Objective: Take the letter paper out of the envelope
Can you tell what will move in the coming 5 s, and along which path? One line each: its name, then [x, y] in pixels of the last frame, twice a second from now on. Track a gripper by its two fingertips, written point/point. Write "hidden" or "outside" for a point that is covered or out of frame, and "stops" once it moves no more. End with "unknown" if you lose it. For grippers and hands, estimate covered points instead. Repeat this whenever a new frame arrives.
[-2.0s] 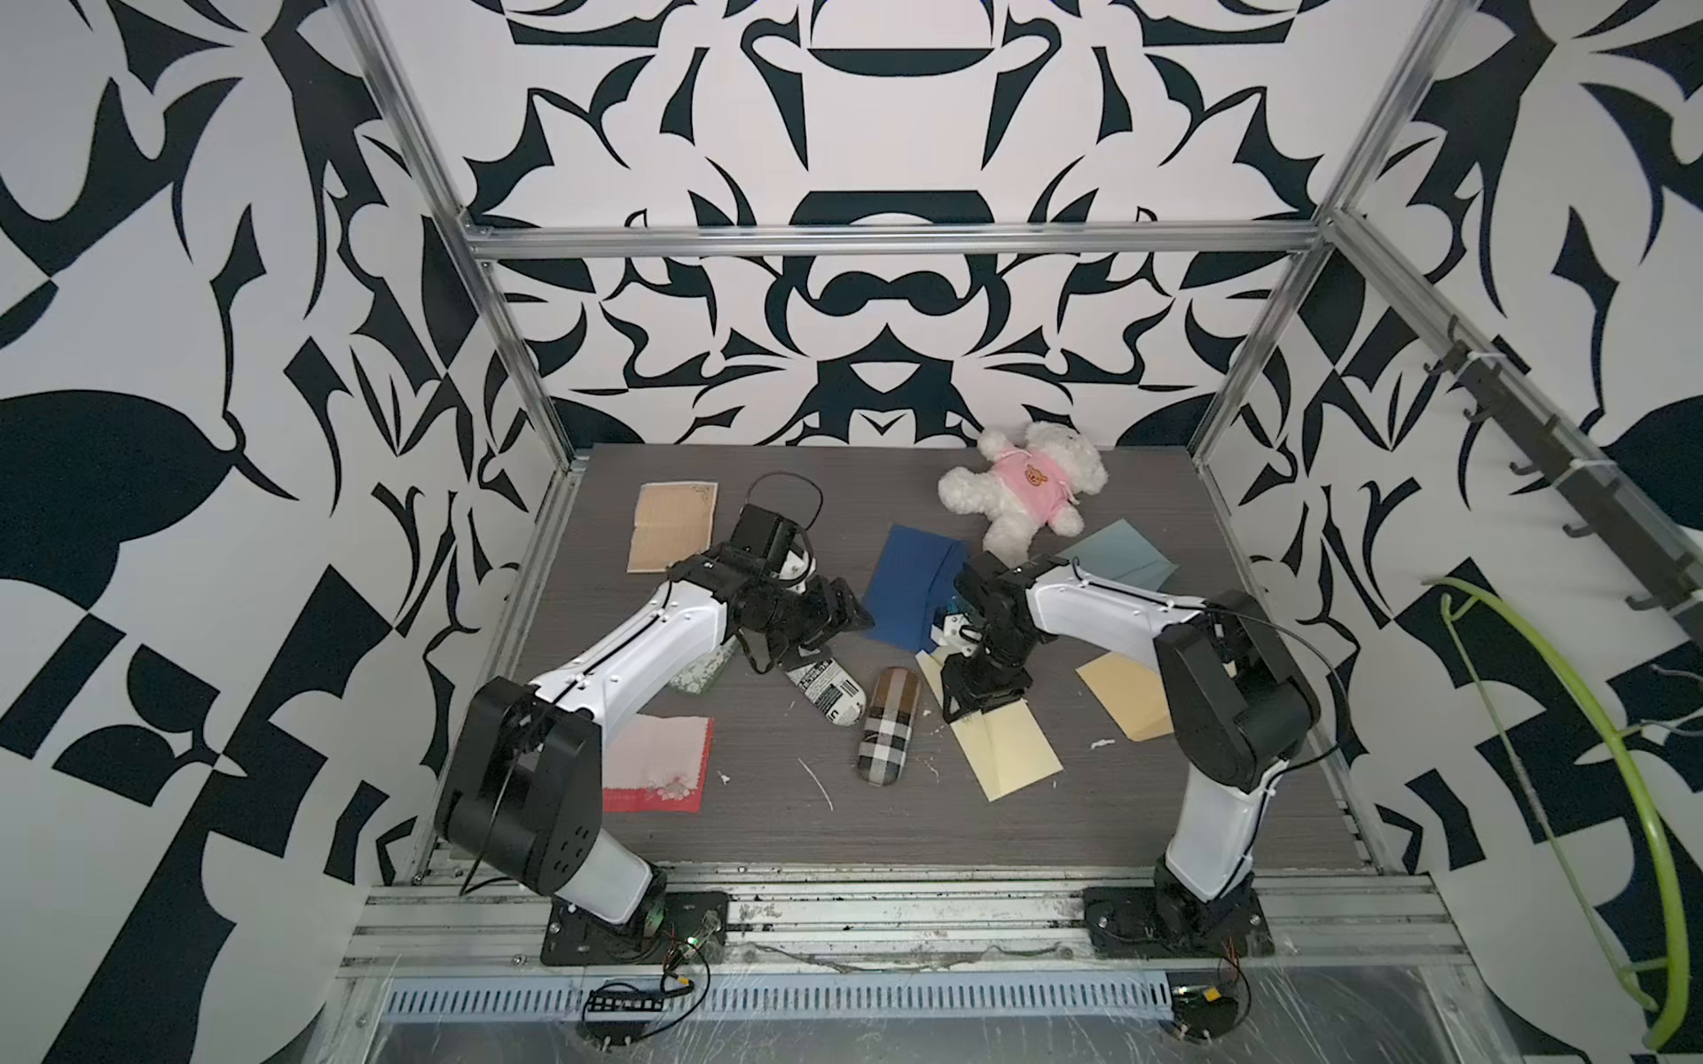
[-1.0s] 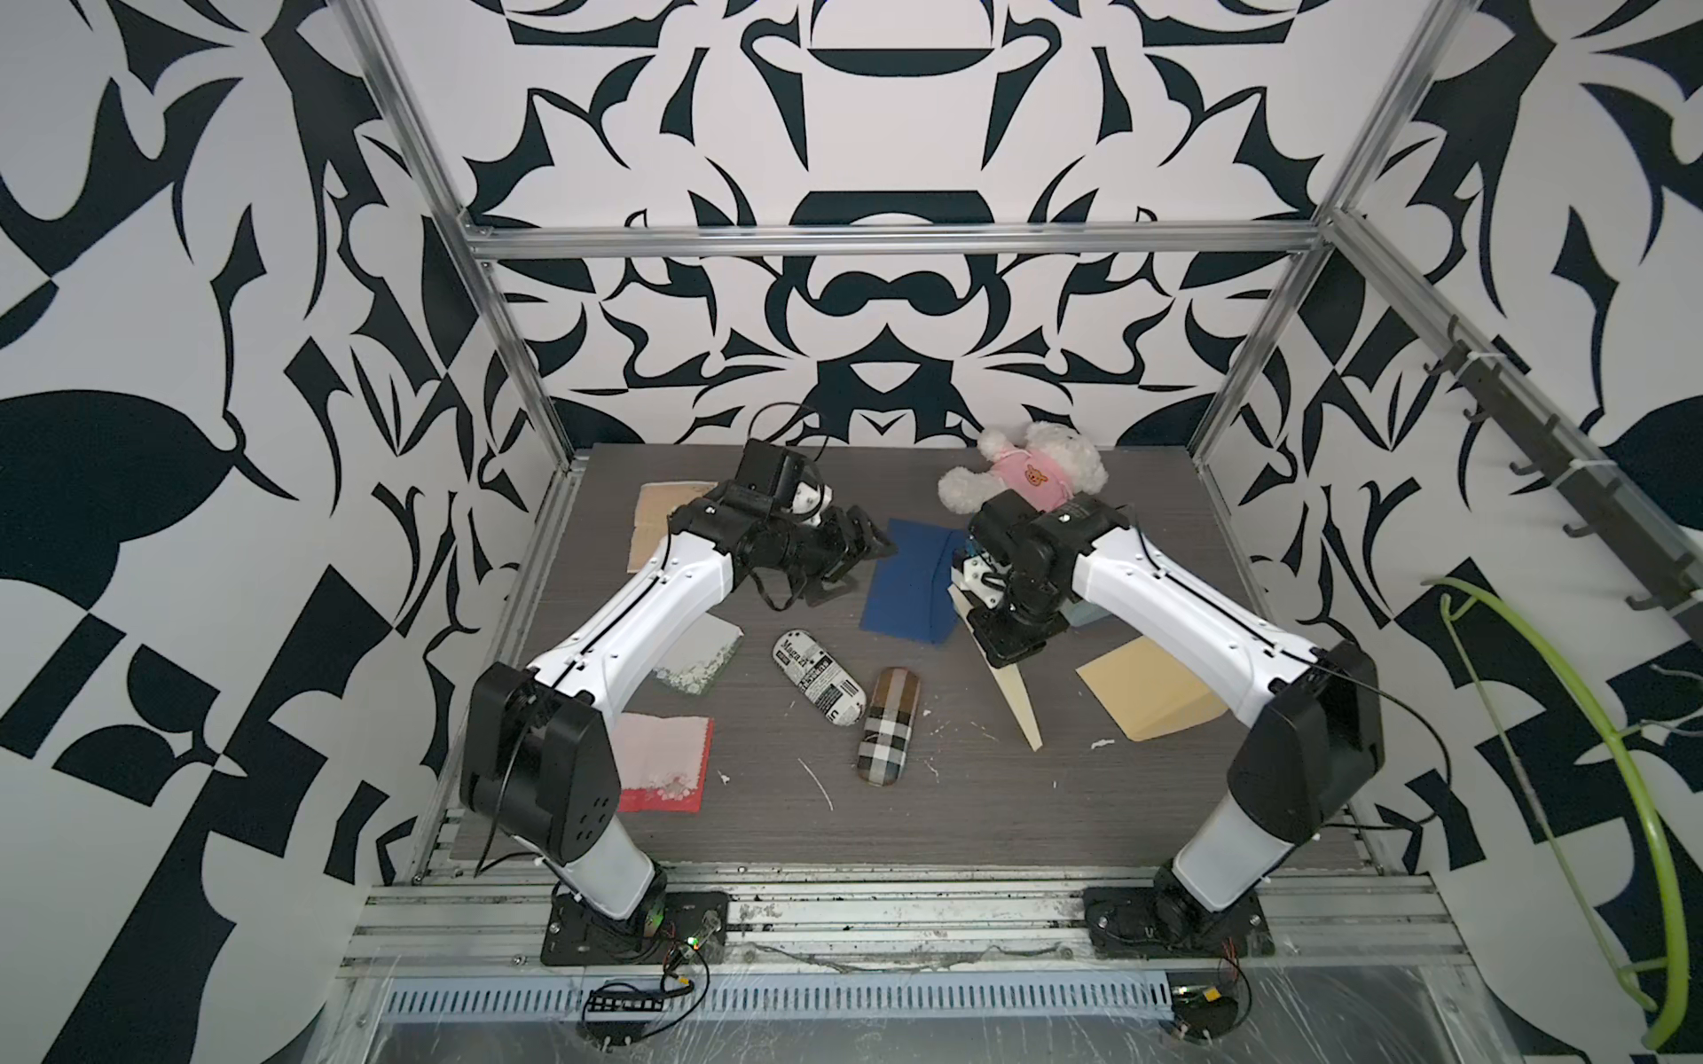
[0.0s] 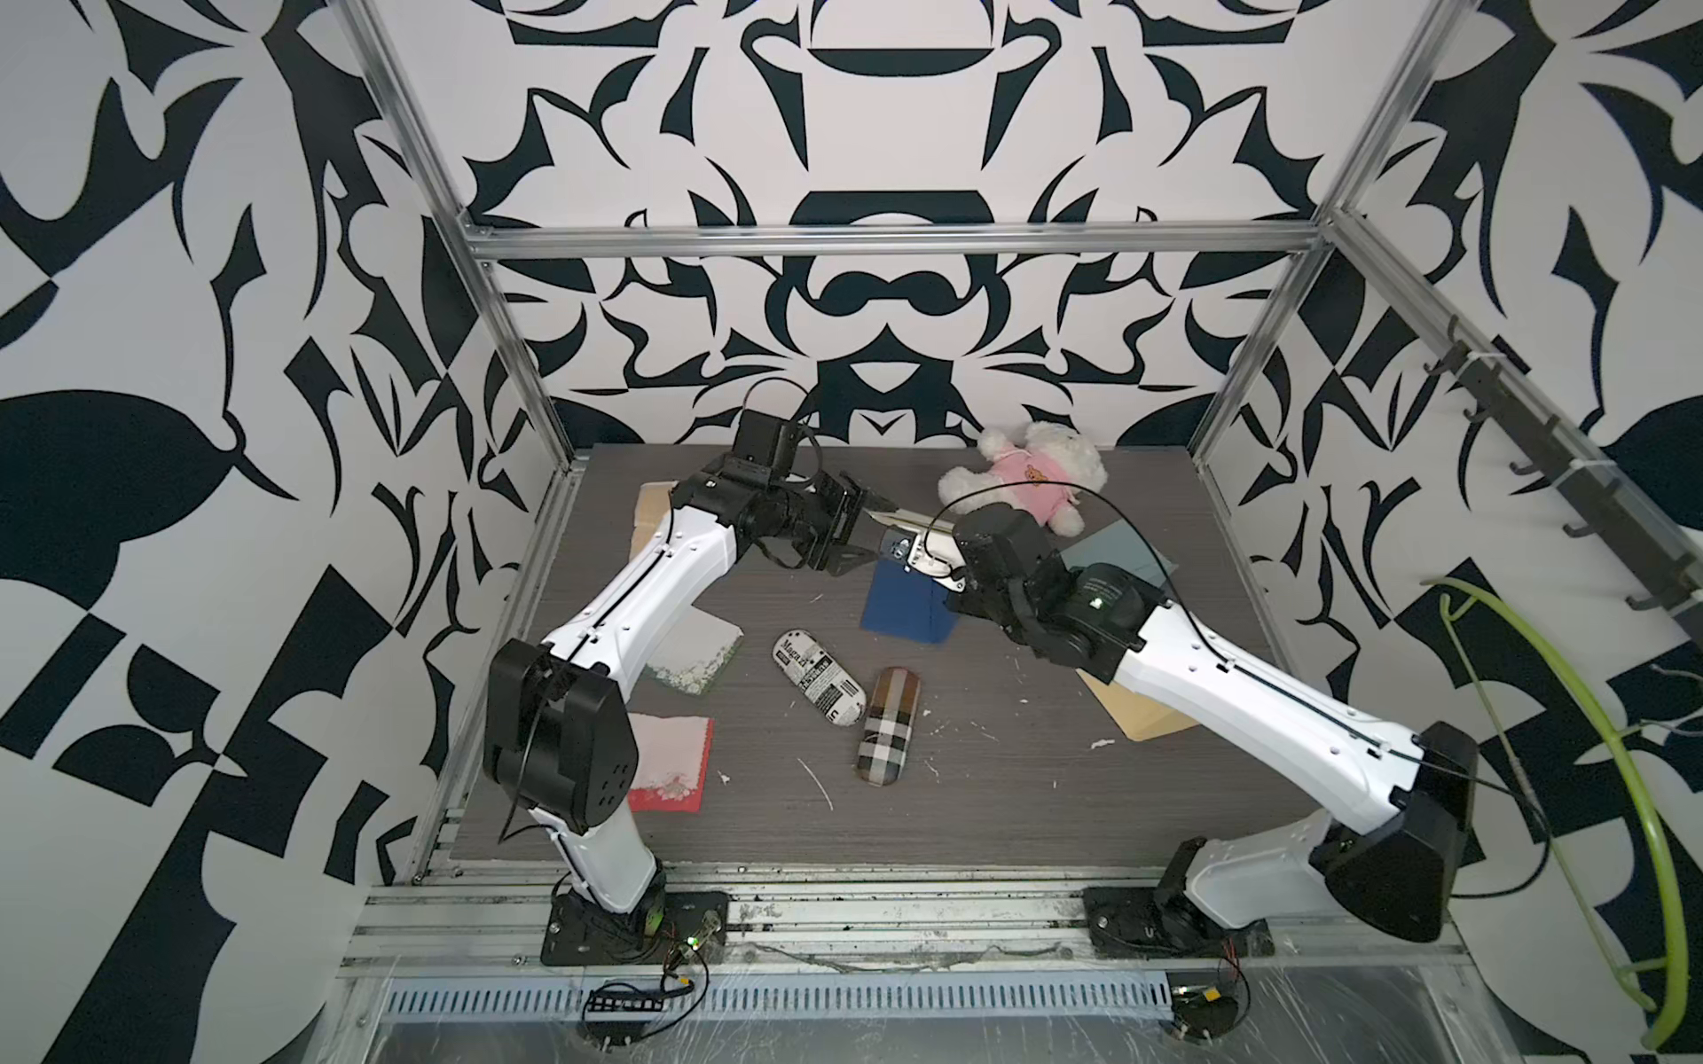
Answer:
cream envelope: [937, 540] [917, 520] [903, 443] [910, 412] [914, 402] [920, 419] [939, 476] [915, 548] [891, 551] [894, 526] [898, 505]
robot's left gripper: [877, 553]/[896, 508] [880, 503]/[880, 503] [859, 416]/[860, 416] [864, 385]/[865, 384] [868, 385]/[868, 385] [864, 406]/[877, 384] [847, 442]/[868, 431] [864, 524]/[876, 513] [877, 534]/[882, 528] [882, 510]/[882, 509] [890, 466]/[890, 465]
robot's right gripper: [958, 540]/[959, 538] [941, 554]/[941, 551] [941, 542]/[1019, 503] [981, 414]/[990, 461] [937, 423]/[935, 449] [942, 430]/[943, 431] [967, 481]/[968, 481] [938, 542]/[939, 542] [919, 544]/[919, 545] [937, 531]/[941, 539] [951, 524]/[954, 533]

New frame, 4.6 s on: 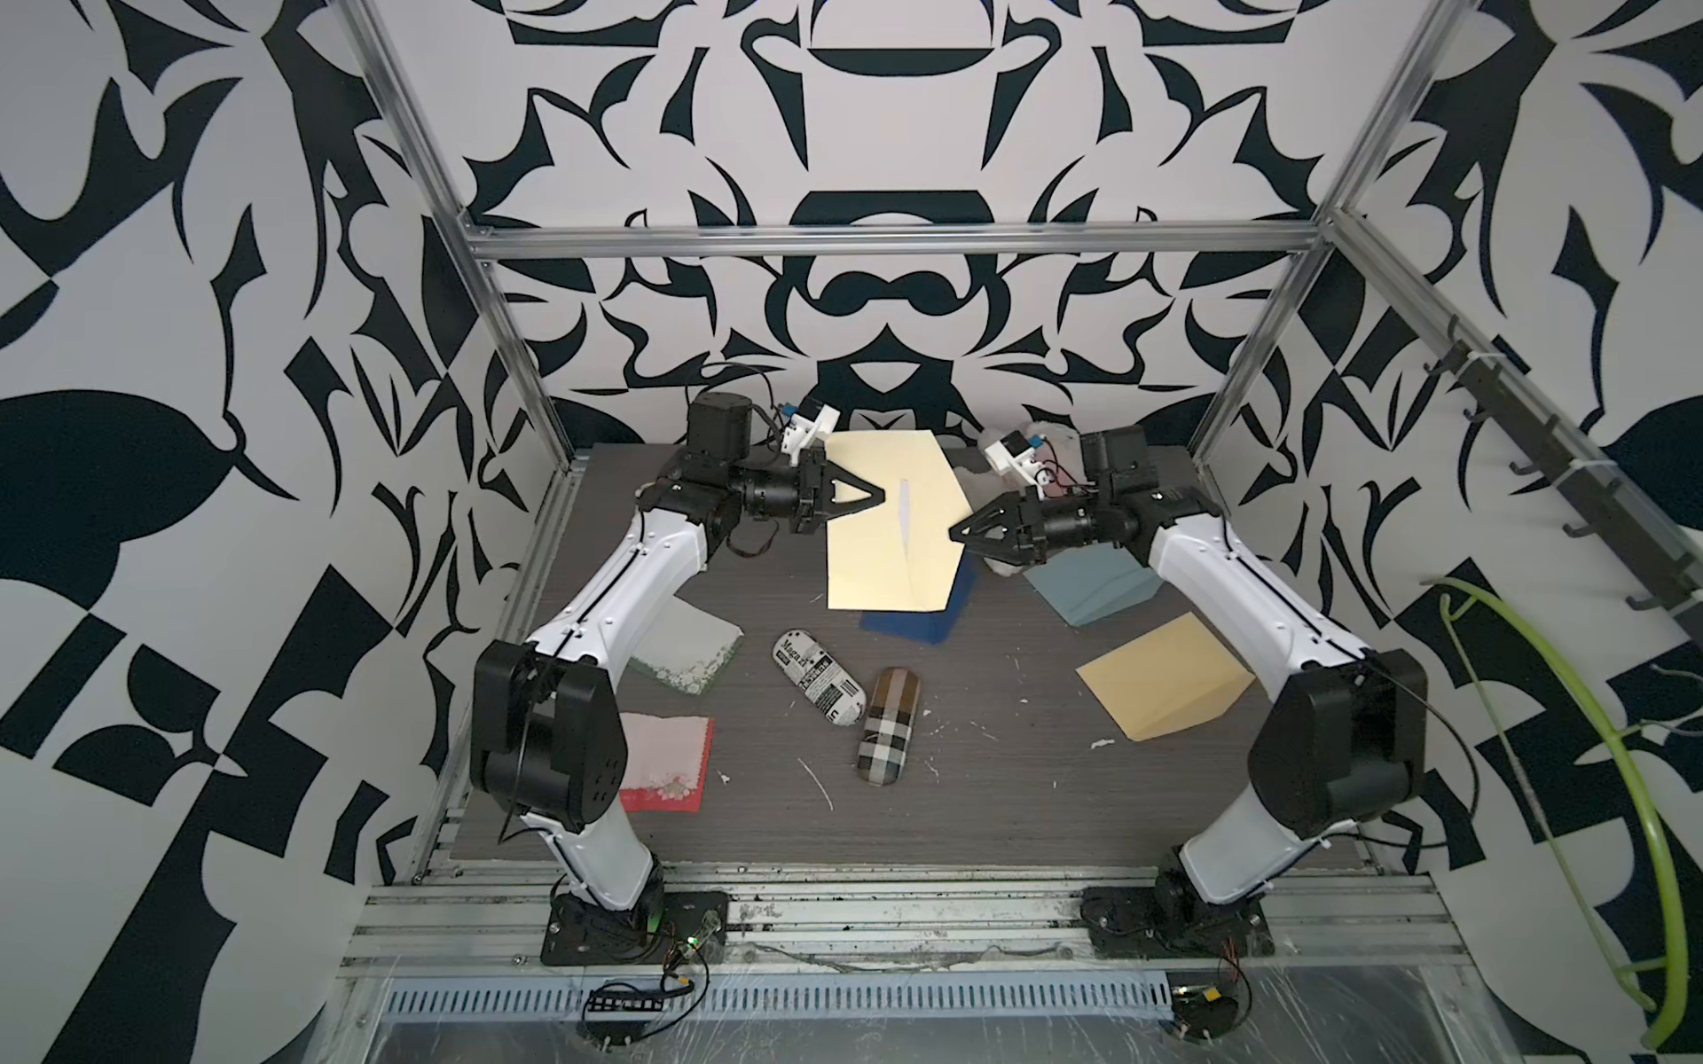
cream envelope: [894, 521] [898, 501] [903, 481] [918, 473] [941, 472] [975, 464] [994, 452] [972, 460] [958, 465] stops
robot's left gripper: [883, 498]/[883, 498] [893, 464]/[893, 464] [901, 453]/[901, 453] [901, 452]/[901, 451] [903, 453]/[905, 449] [865, 444]/[891, 418] [935, 443]/[960, 421] [958, 468]/[982, 450] [945, 484]/[968, 470] [941, 496]/[963, 483] [946, 493]/[955, 488]
robot's right gripper: [949, 535]/[952, 543] [949, 521]/[952, 531] [928, 511]/[930, 521] [917, 508]/[917, 517] [920, 501]/[920, 502] [994, 499]/[996, 499] [1003, 489]/[1005, 488] [976, 503]/[978, 502] [968, 512]/[970, 511] stops

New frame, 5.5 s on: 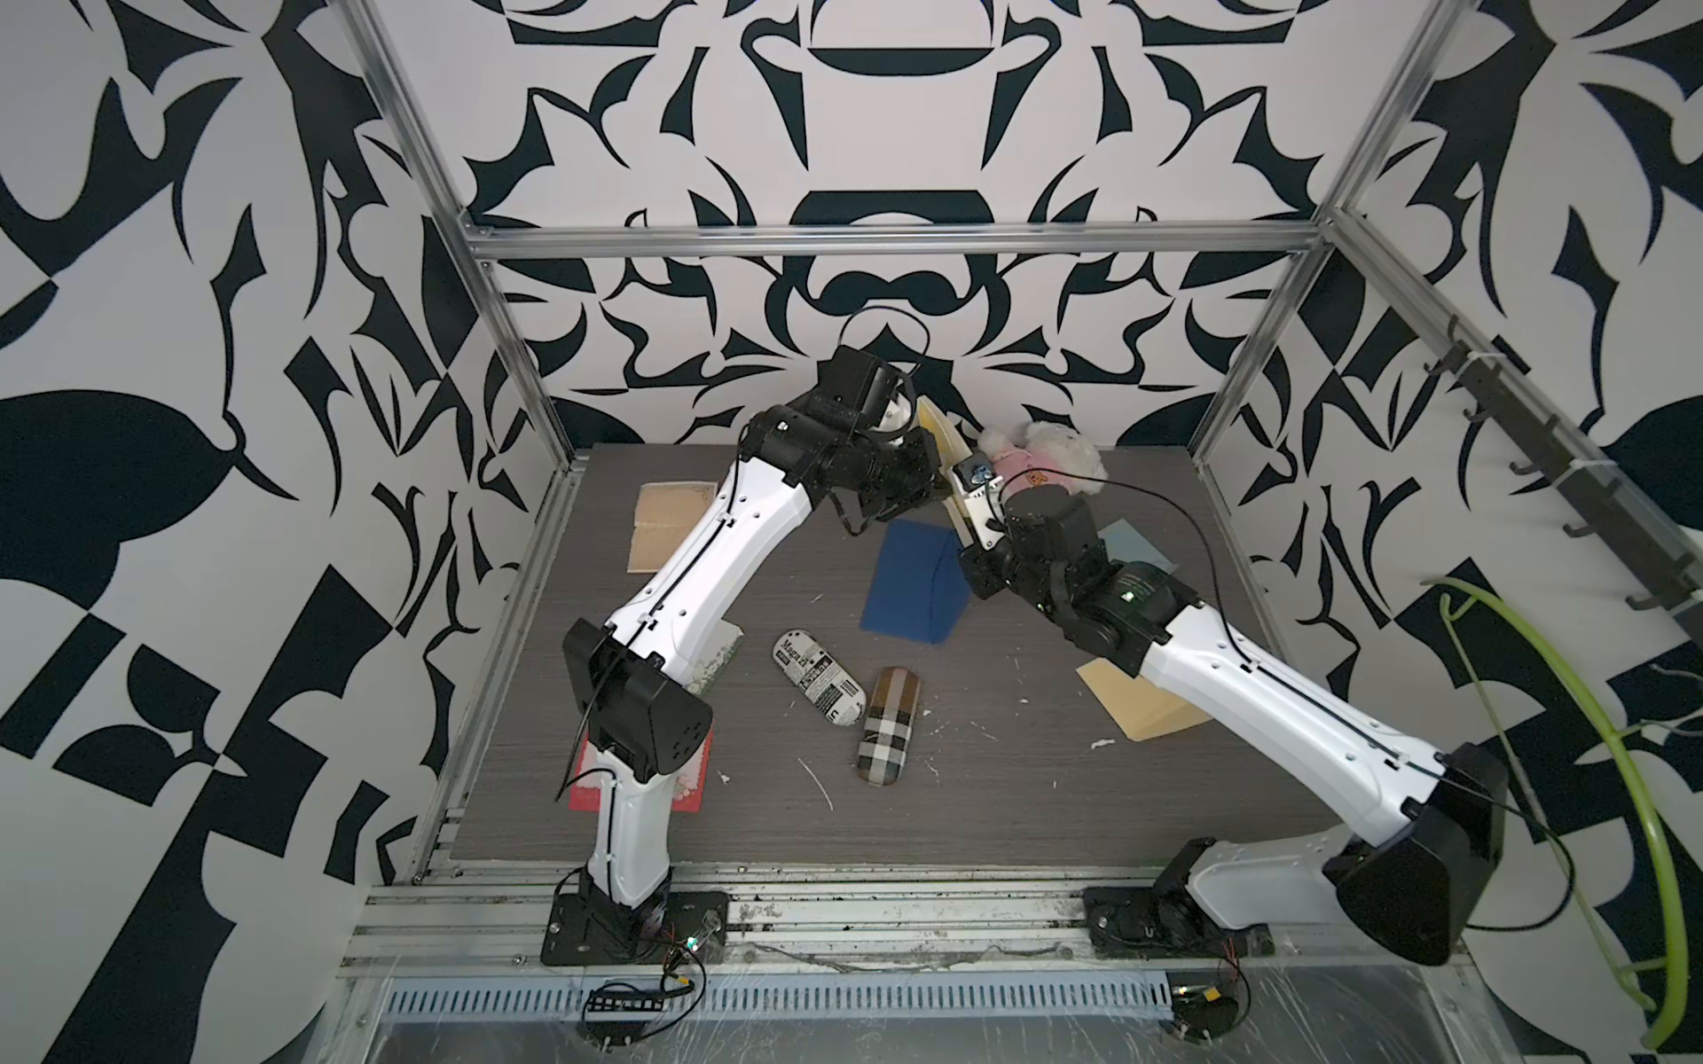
cream envelope: [947, 473] [950, 489] [960, 529] [998, 595] [1021, 675] [1007, 696] [1004, 701] stops
white letter paper with blue border: hidden hidden [961, 470] [965, 447] [946, 465] [947, 481] [955, 480] [973, 475] [992, 471] [1003, 468] [1006, 471]
robot's left gripper: [950, 492]/[950, 491] [955, 493]/[955, 493] [962, 484]/[963, 484] [946, 443]/[946, 443] [931, 471]/[931, 470] [929, 481]/[929, 480] [929, 481]/[929, 481] [956, 475]/[956, 475] [971, 466]/[971, 466] stops
robot's right gripper: [966, 523]/[968, 522] [972, 522]/[974, 522] [968, 553]/[970, 552] [1006, 621]/[1008, 621] [1023, 718]/[1025, 719] [1019, 722]/[1025, 726] [1047, 700]/[1075, 714] [1064, 536]/[1092, 556] [1057, 474]/[1063, 500] stops

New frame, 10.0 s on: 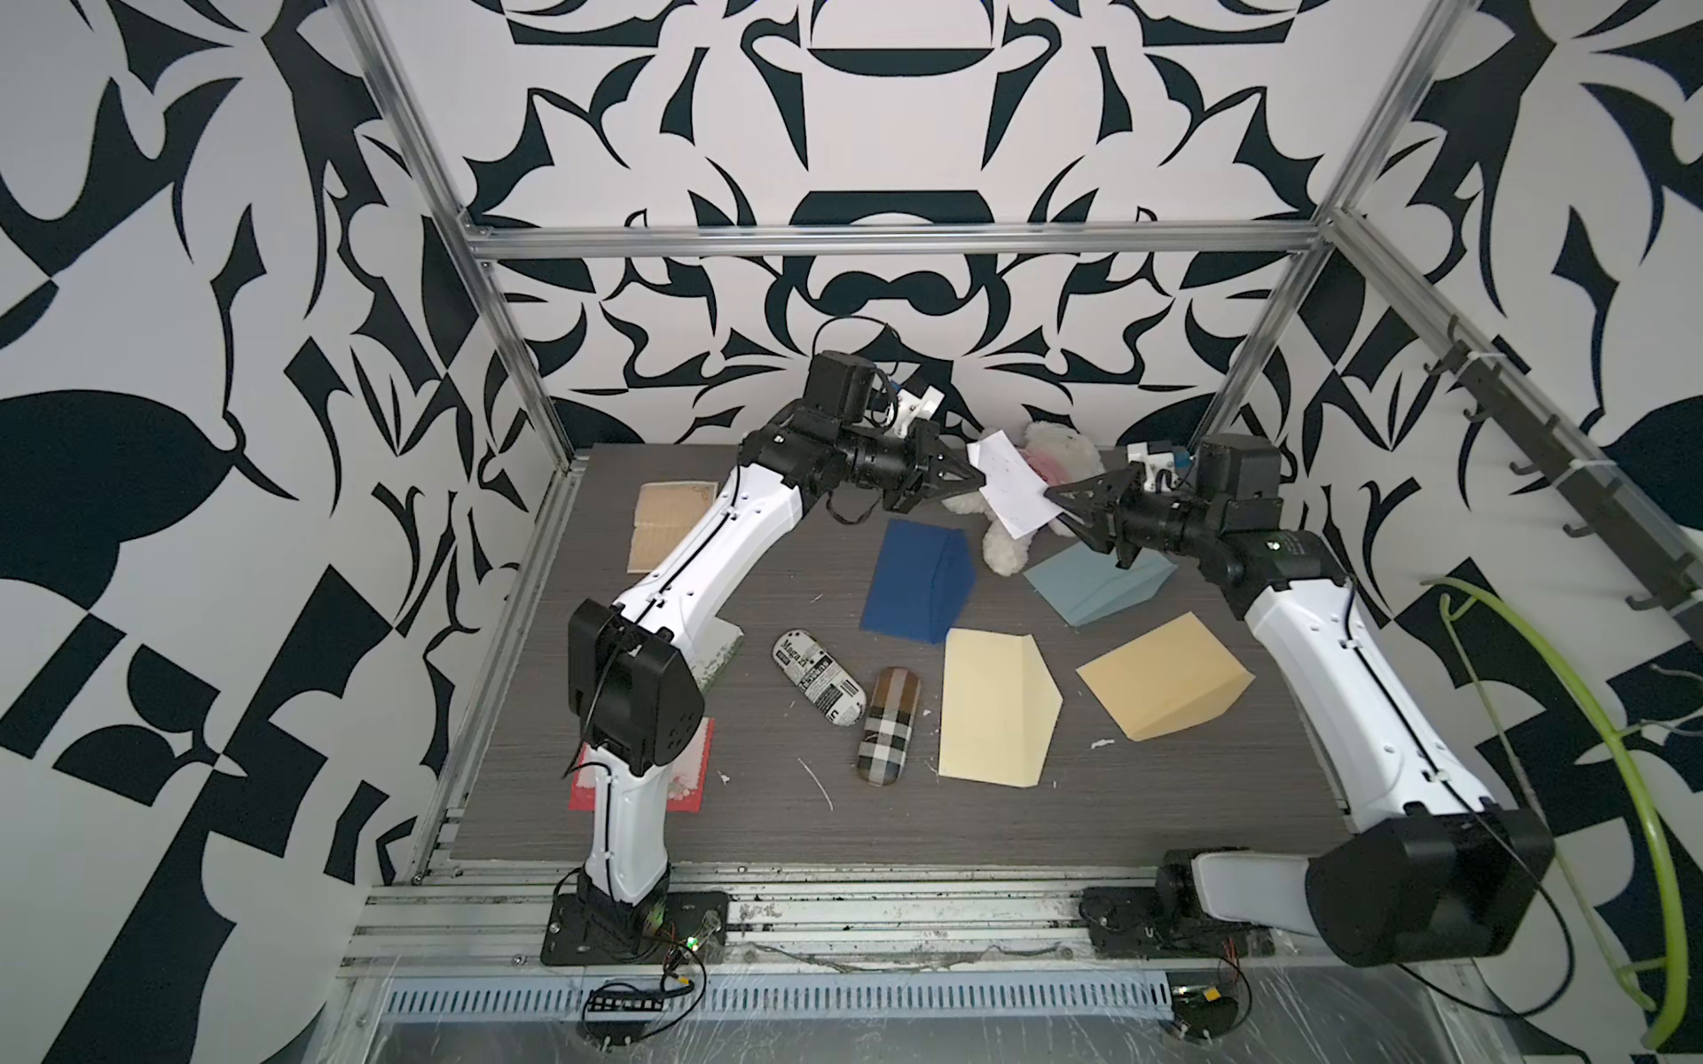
white letter paper with blue border: [1014, 484] [1015, 482] [1018, 477] [1051, 481] [988, 481] [990, 492] [985, 487] [945, 447] [942, 418] stops
robot's left gripper: [984, 483]/[985, 483] [987, 481]/[987, 481] [992, 476]/[992, 476] [947, 495]/[980, 449] [918, 505]/[949, 452] [930, 509]/[950, 471] [942, 481]/[942, 481] [913, 431]/[913, 430] [918, 398]/[918, 398] [915, 408]/[915, 408] [913, 414]/[913, 414]
robot's right gripper: [1048, 492]/[1050, 505] [1046, 477]/[1046, 490] [1034, 484]/[1035, 486] [1058, 485]/[1059, 486] [1008, 499]/[1010, 498] [972, 513]/[973, 510] [956, 513]/[961, 504] [1024, 486]/[1084, 487] [977, 455]/[978, 504] [945, 409]/[938, 440] [943, 416]/[940, 425]

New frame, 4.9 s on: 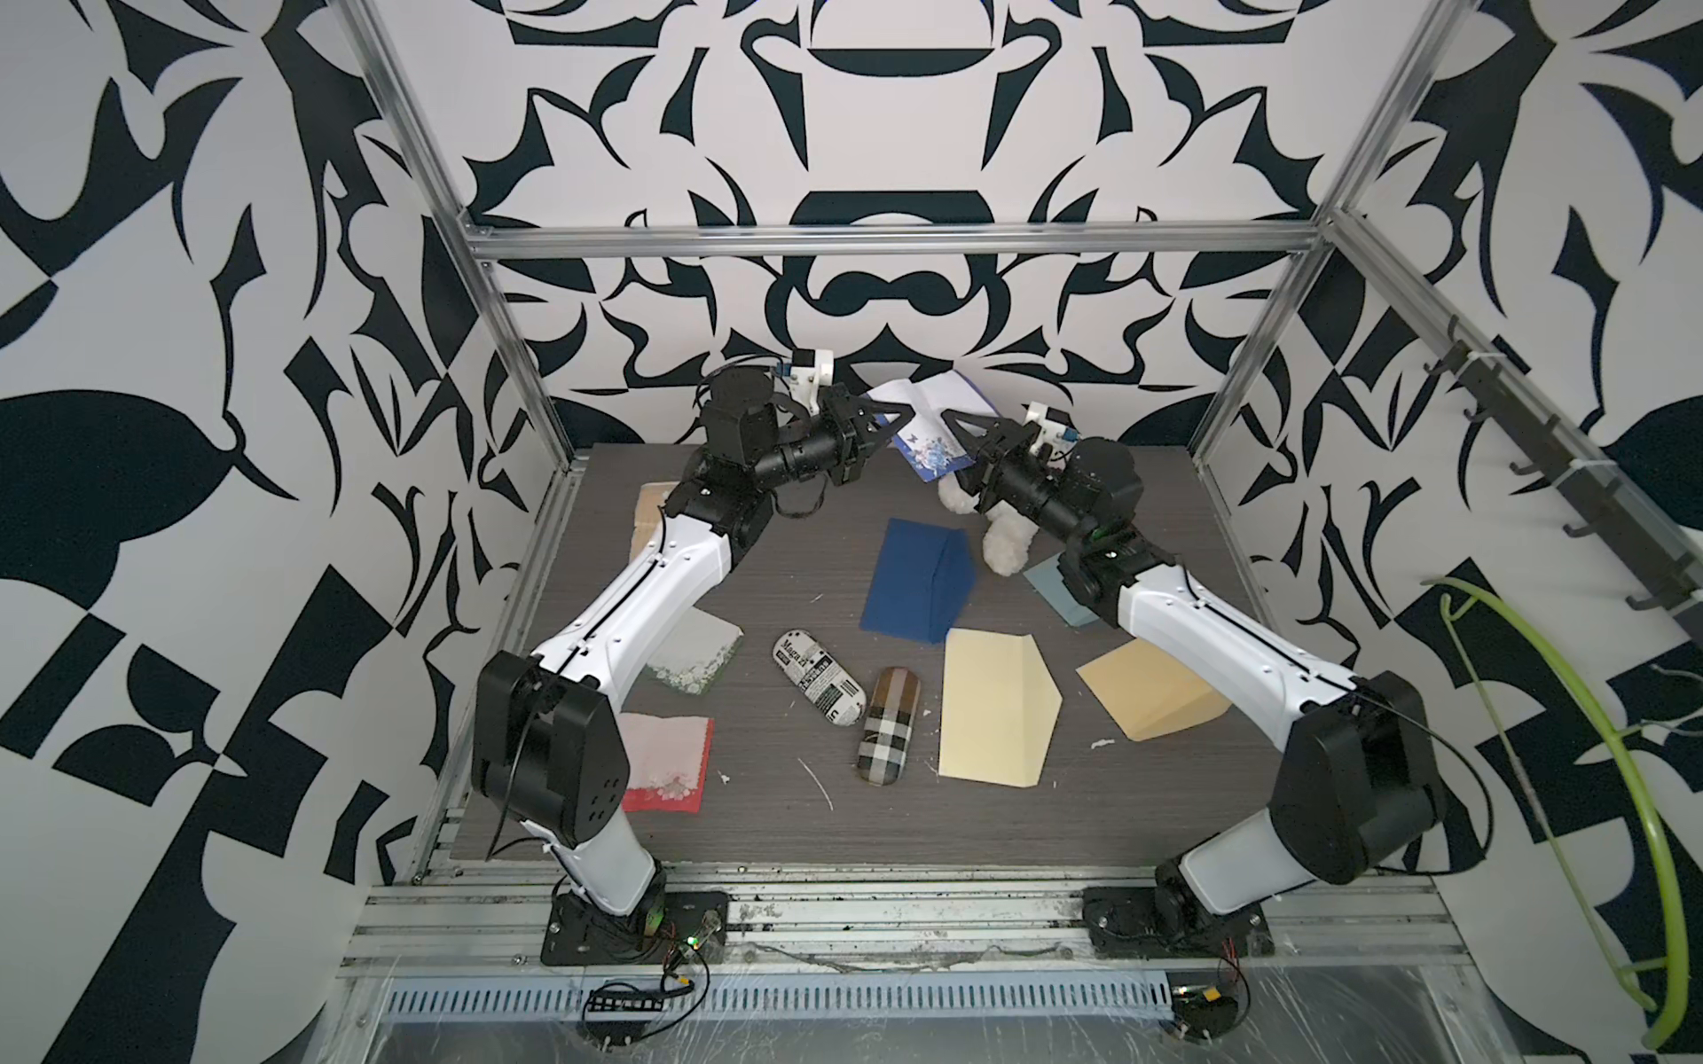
white letter paper with blue border: [937, 426] [947, 434] [995, 471] [972, 481] [938, 475] [905, 470] [868, 470] [813, 506] [806, 520] stops
robot's left gripper: [912, 413]/[912, 413] [908, 435]/[916, 412] [896, 442]/[913, 419] [924, 489]/[936, 470] [938, 485]/[938, 484] [931, 472]/[931, 472] [840, 465]/[840, 464] [802, 502]/[802, 502] [788, 525]/[788, 525] [782, 527]/[796, 513] [753, 550]/[790, 521]
robot's right gripper: [943, 413]/[939, 430] [950, 418]/[950, 419] [991, 467]/[992, 468] [971, 470]/[971, 470] [963, 479]/[963, 480] [984, 481]/[990, 493] [1045, 485]/[1063, 498] [1033, 518]/[1051, 531] [1028, 530]/[1045, 543] [1023, 530]/[1041, 544] [1052, 527]/[1088, 549]

